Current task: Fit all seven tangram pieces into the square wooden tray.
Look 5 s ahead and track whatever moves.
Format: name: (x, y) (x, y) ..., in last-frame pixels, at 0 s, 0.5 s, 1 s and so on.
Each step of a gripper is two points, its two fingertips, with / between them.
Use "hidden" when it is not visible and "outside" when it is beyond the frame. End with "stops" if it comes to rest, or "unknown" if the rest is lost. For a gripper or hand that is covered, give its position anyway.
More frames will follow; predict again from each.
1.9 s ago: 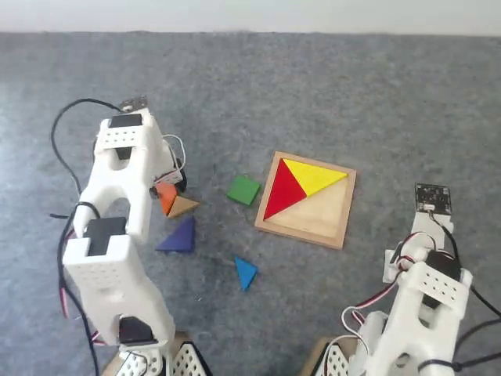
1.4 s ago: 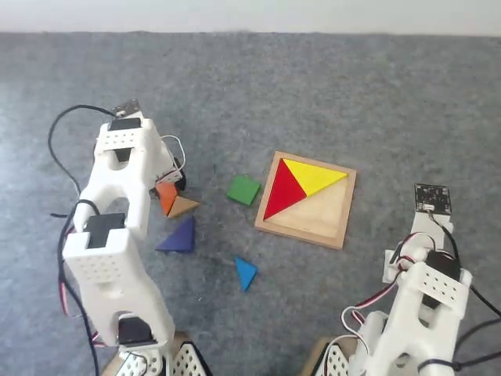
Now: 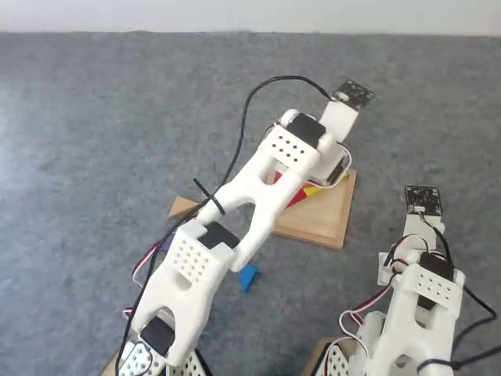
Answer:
left gripper: (310, 172)/(323, 181) (320, 181)/(333, 192) (325, 186)/(339, 197) (321, 172)/(338, 183) (310, 137)/(333, 143) (299, 98)/(326, 104) (283, 117)/(310, 124) (298, 174)/(323, 187) (317, 207)/(341, 224) (326, 193)/(349, 209) (327, 181)/(348, 197)

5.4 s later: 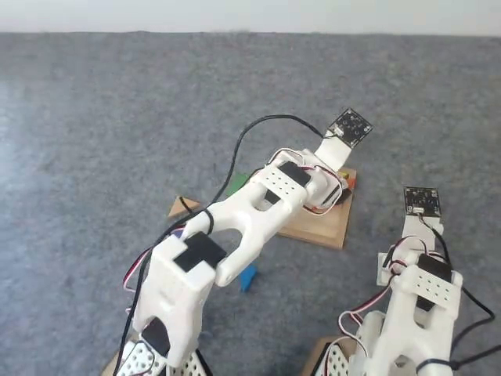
left gripper: (326, 180)/(348, 197) (332, 171)/(352, 186) (320, 150)/(343, 162) (291, 179)/(316, 188) (298, 203)/(319, 217) (308, 197)/(330, 211) (319, 208)/(340, 225) (302, 196)/(323, 209) (295, 187)/(315, 196) (308, 187)/(324, 196) (296, 169)/(313, 178)

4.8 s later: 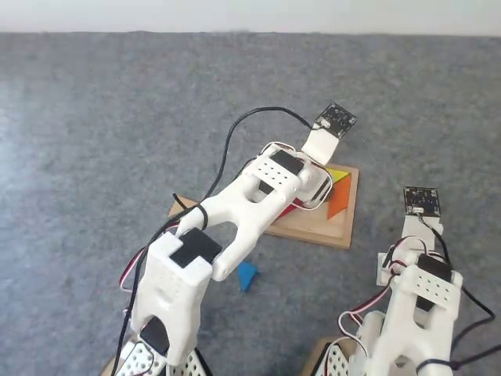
orange parallelogram: (339, 197) (339, 197) (339, 197) (339, 197) (339, 197) (339, 197) (339, 197) (339, 197) (339, 197) (345, 187) (347, 182)
square wooden tray: (310, 201) (310, 201) (310, 201) (310, 201) (310, 201) (310, 201) (310, 201) (310, 201) (310, 201) (318, 193) (321, 190)
large red triangle: (287, 194) (287, 194) (287, 194) (287, 194) (287, 194) (287, 194) (287, 194) (287, 194) (287, 194) (294, 189) (297, 186)
left gripper: (309, 185)/(325, 194) (276, 146)/(294, 153) (156, 172)/(180, 177) (161, 181)/(185, 191) (166, 191)/(189, 204) (171, 201)/(194, 218) (214, 191)/(233, 204) (258, 181)/(272, 190) (316, 199)/(330, 208) (323, 189)/(337, 198) (325, 179)/(342, 186)

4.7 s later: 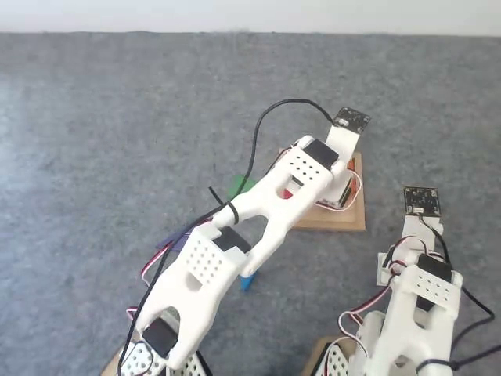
green square: (243, 190) (243, 190) hidden (243, 190) (243, 190) (243, 190) (243, 191) (242, 191) (240, 188) (237, 185) (235, 185)
left gripper: (326, 186)/(341, 193) (324, 175)/(344, 182) (315, 159)/(338, 166) (279, 150)/(303, 155) (226, 166)/(251, 170) (205, 183)/(231, 190) (226, 183)/(252, 193) (230, 187)/(256, 199) (236, 179)/(257, 189) (237, 171)/(257, 181) (224, 179)/(248, 192)
right gripper: (402, 266)/(411, 266) (402, 266)/(411, 266) (402, 266)/(411, 266) (402, 266)/(411, 266) (402, 266)/(411, 266) (402, 266)/(411, 266) (402, 266)/(411, 266) (415, 282)/(424, 284) (435, 314)/(445, 317) (437, 324)/(446, 328) (436, 324)/(445, 328)

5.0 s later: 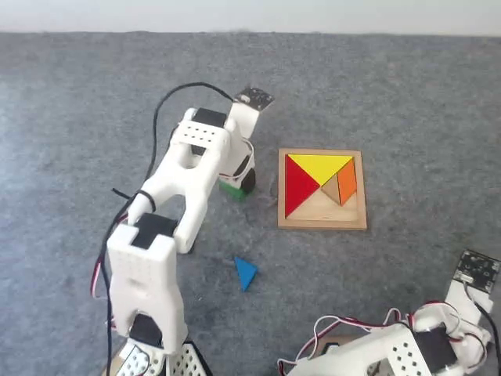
green square: (235, 185) (241, 188) (247, 190) (252, 193) hidden hidden hidden hidden (319, 204) (321, 204) (323, 204)
left gripper: (224, 179)/(248, 192) (230, 182)/(253, 195) (237, 184)/(258, 199) (251, 187)/(271, 201) (298, 187)/(316, 202) (325, 193)/(343, 207) (320, 198)/(338, 214) (309, 188)/(327, 204) (298, 167)/(316, 182) (298, 167)/(315, 181) (256, 143)/(274, 152)

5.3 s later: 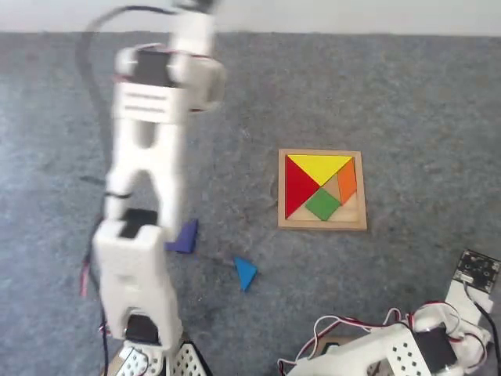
purple triangle: (182, 240) (182, 240) hidden hidden (182, 233) (180, 127) (177, 48) stops
small blue triangle: (246, 273) (246, 273) (246, 273) (246, 273) (246, 273) (246, 273) (246, 273) (246, 273) (246, 273) (240, 271) (234, 270)
left gripper: (190, 100)/(211, 105) (135, 189)/(157, 197) (159, 233)/(181, 250) (169, 244)/(190, 265) (171, 234)/(191, 252) (181, 218)/(195, 232) (179, 179)/(191, 186) (184, 162)/(197, 168) (229, 232)/(242, 244) (230, 242)/(243, 255) (230, 252)/(244, 266)

